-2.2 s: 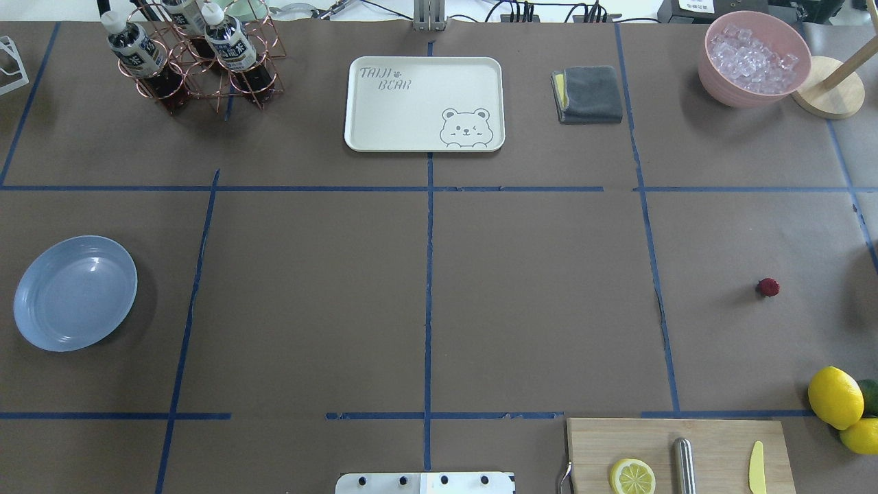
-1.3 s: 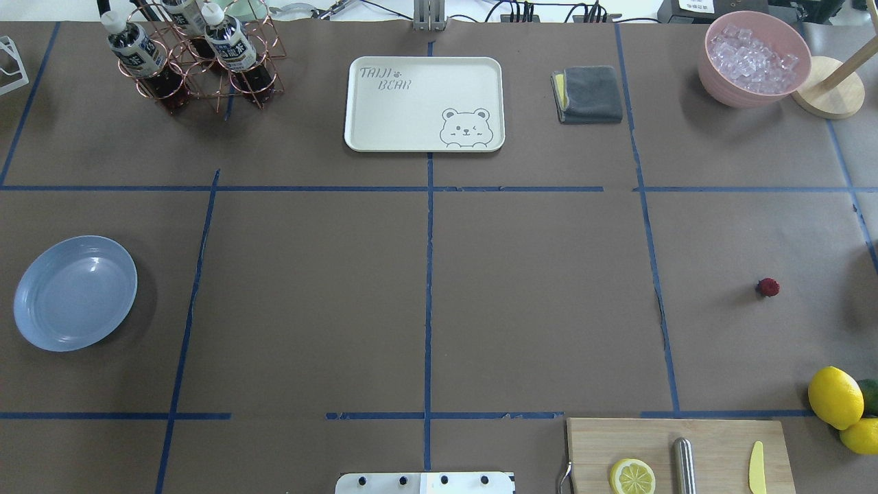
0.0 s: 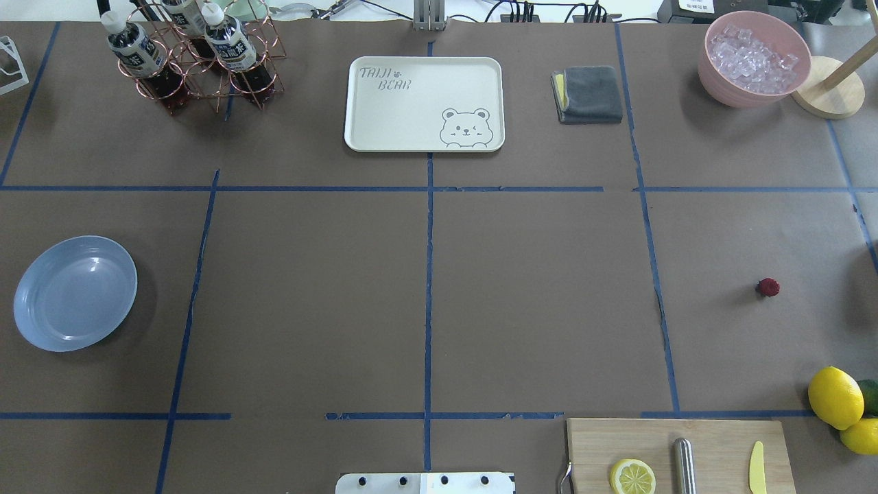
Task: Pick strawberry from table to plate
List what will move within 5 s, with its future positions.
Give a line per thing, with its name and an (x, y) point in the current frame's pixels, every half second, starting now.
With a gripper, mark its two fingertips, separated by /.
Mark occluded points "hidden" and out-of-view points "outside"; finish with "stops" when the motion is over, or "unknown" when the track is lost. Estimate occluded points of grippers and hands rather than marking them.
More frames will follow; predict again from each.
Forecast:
blue plate: (75, 292) (75, 292) (75, 292) (75, 292) (86, 289) (130, 274) (254, 239) (376, 247) (439, 272) (440, 279) (438, 280)
robot's left gripper: outside/(1, 242) outside/(21, 261) (8, 255)/(41, 273) (24, 260)/(54, 276) (52, 270)/(56, 273) (89, 260)/(91, 261) (213, 222)/(215, 222) (356, 262)/(358, 262) (389, 276)/(391, 276) (390, 283)/(392, 282) (386, 283)/(388, 283)

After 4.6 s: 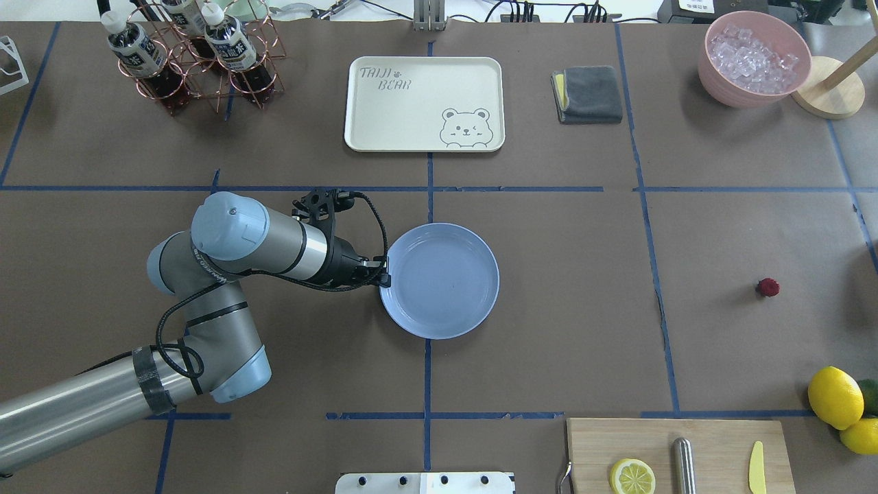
red strawberry: (768, 287) (768, 287) (768, 287) (768, 287) (768, 287) (768, 287) (768, 287) (768, 287) (768, 287) (748, 282) (717, 274)
robot's left gripper: (389, 283)/(391, 283) (386, 283)/(388, 283) (382, 283)/(390, 282) (364, 265)/(402, 260) (357, 248)/(396, 242) (354, 248)/(394, 242) (353, 249)/(393, 242) (353, 249)/(392, 243) (353, 249)/(392, 242) (353, 248)/(393, 241) (354, 240)/(394, 234)
robot's right gripper: outside outside outside (874, 226)/outside (804, 253)/(853, 246) (765, 279)/(812, 273) (748, 281)/(792, 277) (747, 287)/(781, 284) (753, 289)/(783, 287) (756, 285)/(772, 284) (697, 270)/(713, 272)

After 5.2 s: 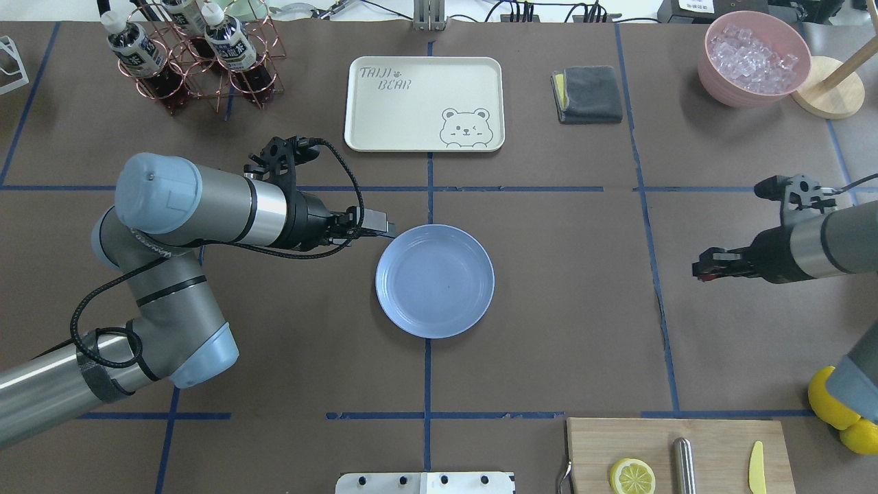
red strawberry: (705, 272) (498, 282) hidden hidden hidden hidden (434, 274) stops
robot's left gripper: (343, 230)/(382, 223) (258, 187)/(296, 182) (111, 161)/(147, 169) (41, 155)/(79, 171) (37, 156)/(76, 172) (36, 158)/(75, 173) (22, 164)/(61, 183) outside outside outside outside
robot's right gripper: (638, 269)/(654, 273) (459, 280)/(477, 286) (417, 273)/(433, 281) (426, 269)/(442, 276) (430, 271)/(445, 278) (424, 269)/(451, 281) (421, 253)/(469, 271) (540, 219)/(590, 229) (703, 177)/(754, 180) (856, 178)/outside outside

